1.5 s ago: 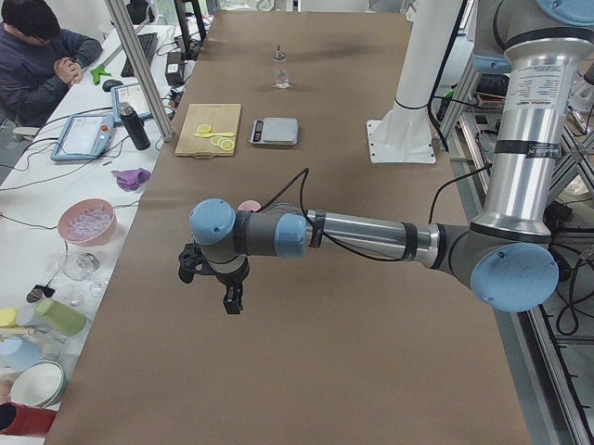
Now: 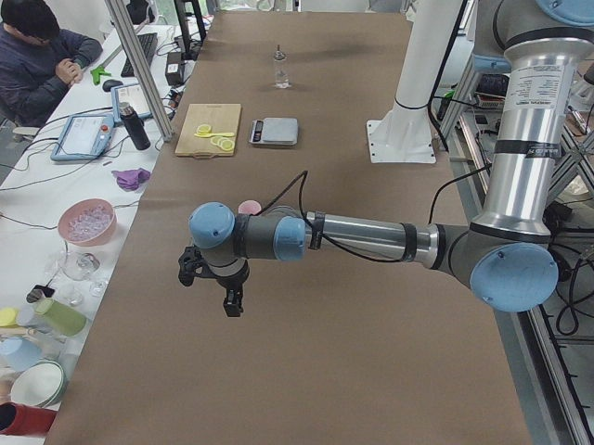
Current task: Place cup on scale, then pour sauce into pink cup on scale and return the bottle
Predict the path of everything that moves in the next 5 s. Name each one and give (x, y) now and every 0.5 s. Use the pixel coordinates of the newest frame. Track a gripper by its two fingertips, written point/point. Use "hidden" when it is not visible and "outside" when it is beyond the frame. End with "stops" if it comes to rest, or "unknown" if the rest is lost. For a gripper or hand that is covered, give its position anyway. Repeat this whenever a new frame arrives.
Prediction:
pink cup: (251, 215) (251, 215) (251, 215) (251, 215) (251, 215) (251, 215) (251, 215) (251, 215) (251, 212) (252, 202) (255, 173)
robot's left gripper: (239, 311)/(243, 278) (237, 325)/(243, 292) (220, 311)/(227, 279) (205, 290)/(214, 259) (195, 271)/(211, 243) (211, 242)/(227, 218) (238, 228)/(248, 207) (243, 225)/(250, 207) (246, 221)/(249, 212) (248, 211)/(248, 211) (251, 176)/(251, 175)

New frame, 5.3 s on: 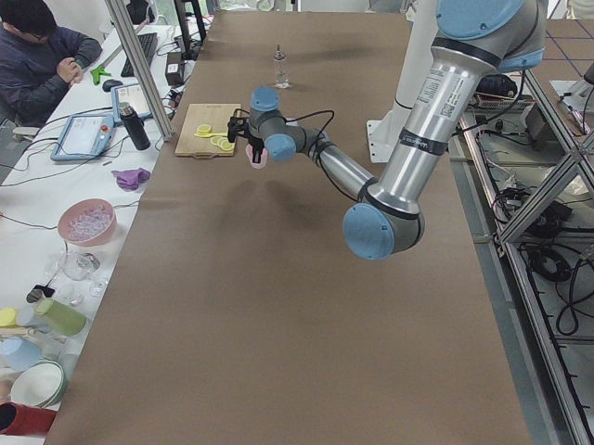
pink cup: (257, 155) (274, 118) (276, 114) (277, 115) stops
robot's left gripper: (262, 150)/(262, 149) (276, 122)/(276, 121) (277, 118)/(277, 118) (279, 122)/(279, 122) (279, 122)/(279, 122) (276, 121)/(278, 110) (257, 141)/(266, 125) (223, 202)/(240, 186) (199, 275)/(218, 254) (196, 288)/(216, 266) (195, 287)/(216, 265)
robot's right gripper: (300, 12)/(298, 5) (300, 12)/(298, 5) (300, 12)/(298, 5) (300, 12)/(298, 5) (301, 12)/(298, 5) (300, 12)/(298, 5) (298, 14)/(294, 7) (298, 25)/(290, 18) (302, 37)/(291, 32) (300, 52)/(287, 47) (293, 67)/(280, 61)

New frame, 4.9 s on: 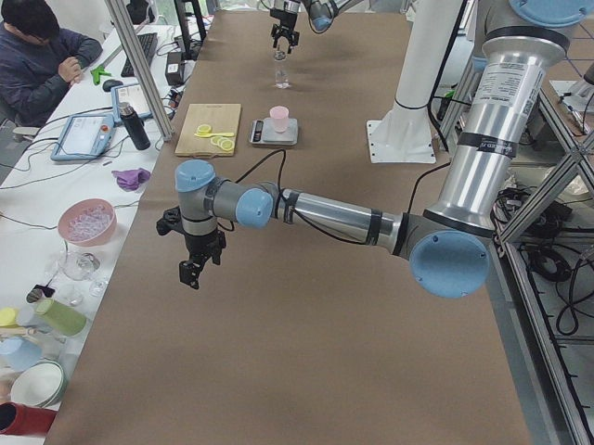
robot's right gripper: (293, 64)/(280, 59) (294, 75)/(281, 69) (294, 80)/(281, 74) (294, 80)/(281, 75) (295, 81)/(282, 76) (297, 83)/(283, 78) (297, 85)/(283, 79) (296, 85)/(282, 79) (293, 85)/(282, 80) (290, 84)/(281, 80) (288, 82)/(279, 78)

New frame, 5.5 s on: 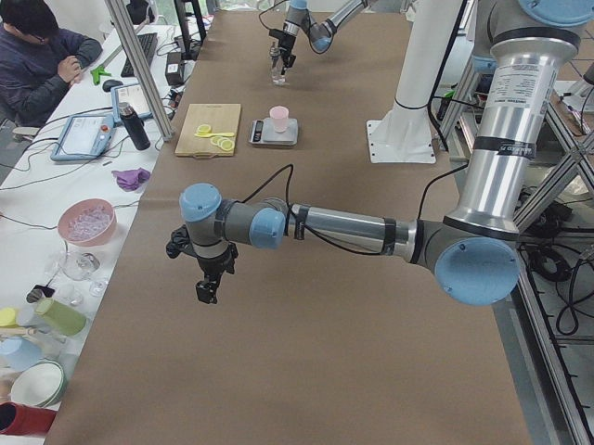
clear glass sauce bottle: (277, 65) (272, 64) (268, 62) (267, 62) (273, 65) (278, 67) (284, 69) (290, 71) (289, 74) (287, 76) (285, 78)
robot's left gripper: (216, 306)/(232, 278) (236, 329)/(248, 297) (246, 334)/(257, 301) (247, 335)/(258, 302) (248, 336)/(259, 303) (250, 339)/(261, 305) (254, 342)/(264, 308) (259, 345)/(268, 311) (261, 347)/(270, 313) stops
robot's right gripper: (287, 81)/(278, 77) (280, 79)/(272, 74) (274, 79)/(267, 73) (279, 80)/(271, 73) (287, 82)/(278, 73) (293, 83)/(283, 75) (297, 82)/(287, 74) (302, 83)/(291, 75) (301, 84)/(290, 76) stops

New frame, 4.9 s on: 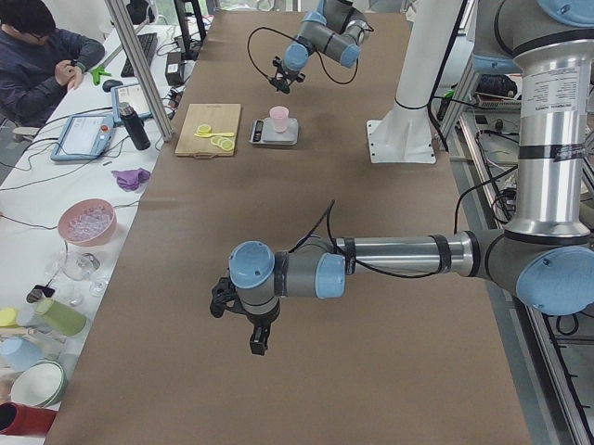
clear glass sauce bottle: (285, 78) (284, 77) (283, 76) (283, 75) (283, 74) (283, 73) (283, 72) (282, 70) (281, 68) (279, 62) (275, 55)
robot's right gripper: (298, 84)/(286, 76) (299, 78)/(287, 71) (300, 74)/(288, 66) (301, 71)/(289, 64) (302, 70)/(289, 62) (302, 70)/(289, 62) (301, 70)/(289, 62) (299, 74)/(287, 66) (297, 77)/(285, 68) (293, 76)/(282, 68) (287, 69)/(277, 60)

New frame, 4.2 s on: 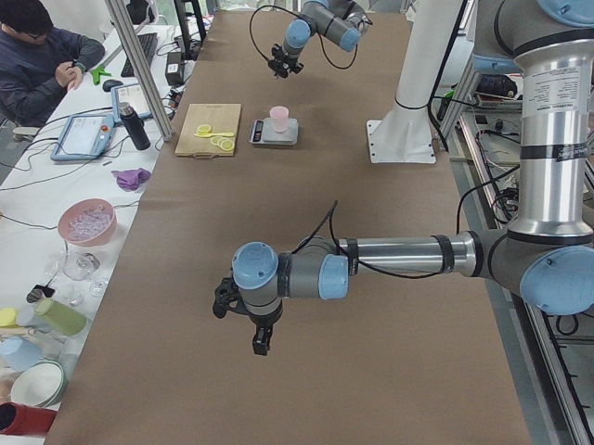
clear glass sauce bottle: (281, 67) (277, 59) (274, 51) (272, 46) (275, 50) (276, 54) (276, 60) (277, 66) (278, 68) stops
robot's right gripper: (295, 77)/(284, 69) (291, 73)/(281, 64) (284, 66)/(273, 57) (284, 63)/(273, 56) (287, 66)/(277, 60) (287, 73)/(276, 68) (286, 80)/(277, 75) (287, 83)/(278, 79) (289, 85)/(280, 81) stops

